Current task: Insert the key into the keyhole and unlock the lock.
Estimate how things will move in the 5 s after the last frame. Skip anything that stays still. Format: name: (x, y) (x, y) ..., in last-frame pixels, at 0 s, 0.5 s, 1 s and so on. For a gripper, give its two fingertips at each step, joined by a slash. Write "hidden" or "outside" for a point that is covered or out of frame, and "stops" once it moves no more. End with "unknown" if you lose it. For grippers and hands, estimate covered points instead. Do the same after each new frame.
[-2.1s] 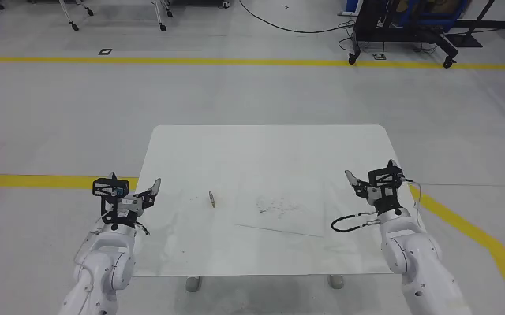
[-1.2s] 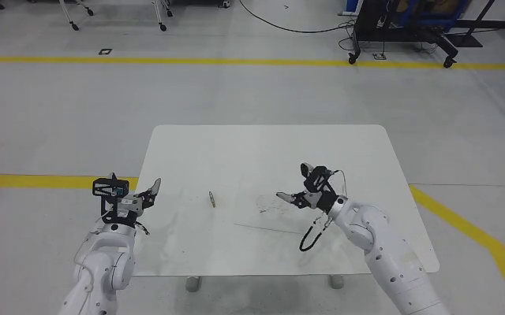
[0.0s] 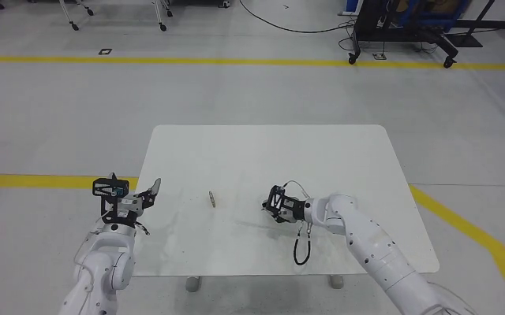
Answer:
small silver key: (265, 209) (270, 207) (270, 205) (270, 202) (269, 199) (271, 196) (273, 193) (264, 188) (253, 185) (256, 183) (259, 181)
robot's left gripper: (114, 175)/(165, 181) (114, 175)/(165, 181) (192, 152)/(233, 181) (232, 149)/(257, 183) (229, 156)/(250, 189) (220, 149)/(247, 180) (210, 136)/(246, 163) (231, 152)/(239, 163) (245, 169)/(250, 184) (254, 176)/(257, 184) (256, 182)/(257, 183)
robot's right gripper: (262, 208)/(262, 208) (269, 207)/(269, 207) (264, 206)/(264, 205) (262, 207)/(262, 206) (268, 199)/(268, 199) (273, 193)/(273, 192) (275, 192)/(275, 191) (268, 185)/(268, 184) (256, 182)/(256, 182) (258, 180)/(258, 180) (261, 178)/(261, 178)

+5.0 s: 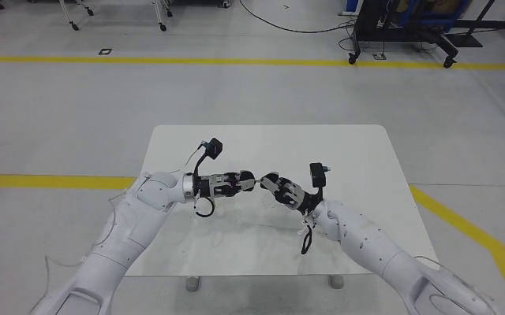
small silver key: (259, 181) (255, 174) (260, 183) (260, 191) (260, 190) (262, 188) (283, 178) (311, 168) (317, 166) stops
brass padlock: (211, 199) (211, 199) (211, 199) (211, 199) (211, 199) (211, 199) (211, 199) (211, 199) (211, 199) (216, 191) (221, 181)
robot's left gripper: (256, 182)/(257, 183) (251, 175)/(251, 175) (256, 184)/(256, 184) (258, 192)/(258, 192) (258, 191)/(258, 191) (258, 190)/(258, 190) (229, 164)/(242, 186) (201, 189)/(234, 207) (203, 192)/(223, 200) (216, 196)/(217, 196) (219, 185)/(220, 185)
robot's right gripper: (261, 178)/(261, 178) (261, 190)/(263, 172) (268, 200)/(273, 170) (263, 199)/(263, 185) (264, 197)/(264, 187) (262, 190)/(262, 190) (301, 170)/(301, 170) (320, 168)/(320, 168) stops

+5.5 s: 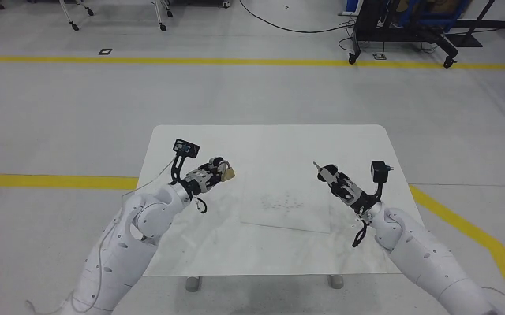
small silver key: (317, 166) (296, 166) (283, 166) (273, 165) (267, 172) (261, 179) (256, 184) (256, 182) (256, 181) (256, 178) (258, 171)
brass padlock: (226, 171) (247, 173) (246, 174) (248, 169) (247, 169) (246, 170) (246, 171) (247, 173) (247, 174) (244, 169) (238, 152)
robot's left gripper: (228, 163)/(228, 163) (250, 163)/(250, 162) (249, 167)/(249, 167) (251, 163)/(251, 162) (250, 171)/(250, 171) (249, 167)/(249, 167) (248, 166)/(248, 166) (249, 169)/(249, 169) (250, 170)/(250, 170) (249, 167)/(249, 167) (239, 146)/(239, 146)
robot's right gripper: (320, 168)/(320, 168) (298, 167)/(298, 166) (281, 170)/(281, 170) (276, 167)/(276, 167) (260, 169)/(260, 169) (258, 177)/(259, 177) (257, 185)/(258, 184) (257, 181)/(257, 181) (258, 179)/(258, 179) (257, 178)/(257, 178) (261, 171)/(261, 170)

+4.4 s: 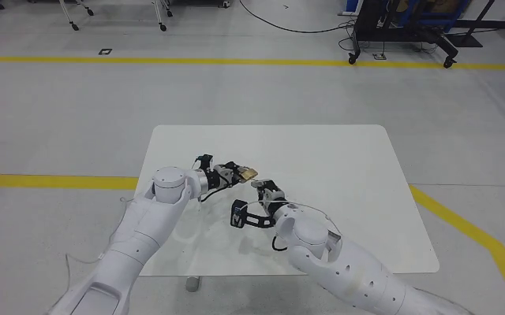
small silver key: (256, 180) (260, 170) (250, 174) (251, 171) (253, 169) (255, 168) (257, 168) (258, 168) (256, 167) (253, 167) (251, 168)
brass padlock: (246, 173) (238, 152) (239, 151) (244, 156) (247, 158) (250, 159) (251, 161) (254, 163) (251, 162) (247, 160) (245, 159)
robot's left gripper: (249, 169)/(250, 169) (239, 146)/(239, 146) (239, 146)/(239, 145) (245, 149)/(245, 149) (248, 151)/(248, 150) (251, 154)/(251, 153) (254, 157)/(254, 156) (255, 159)/(255, 158) (251, 157)/(251, 156) (248, 154)/(248, 154) (246, 151)/(246, 150)
robot's right gripper: (256, 181)/(257, 180) (261, 171)/(261, 170) (249, 173)/(249, 173) (256, 171)/(256, 171) (256, 170)/(256, 170) (256, 170)/(256, 169) (257, 170)/(257, 170) (263, 171)/(259, 167) (277, 182)/(266, 162) (266, 191)/(263, 165) (249, 204)/(254, 190)

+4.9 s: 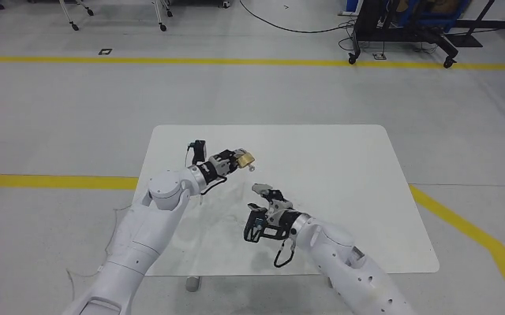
small silver key: (250, 166) (255, 173) (255, 173) (254, 172) (253, 170) (254, 172) (254, 172) (259, 170) (270, 174) (278, 194) (275, 207)
brass padlock: (244, 158) (249, 164) (249, 164) (248, 163) (248, 162) (248, 164) (249, 165) (251, 164) (259, 170) (268, 189) (268, 199)
robot's left gripper: (246, 151)/(246, 151) (252, 156)/(252, 155) (259, 164)/(259, 164) (254, 159)/(254, 159) (250, 155)/(250, 155) (250, 156)/(250, 156) (251, 158)/(251, 158) (253, 158)/(253, 158) (252, 156)/(252, 156) (267, 179)/(267, 179) (266, 197)/(269, 195)
robot's right gripper: (248, 205)/(257, 182) (254, 195)/(255, 195) (257, 187)/(258, 186) (259, 181)/(260, 179) (254, 204)/(275, 160) (249, 190)/(266, 162) (252, 174)/(253, 172) (257, 170)/(258, 169) (269, 166)/(273, 161) (332, 168)/(371, 147) (336, 169)/(377, 148)

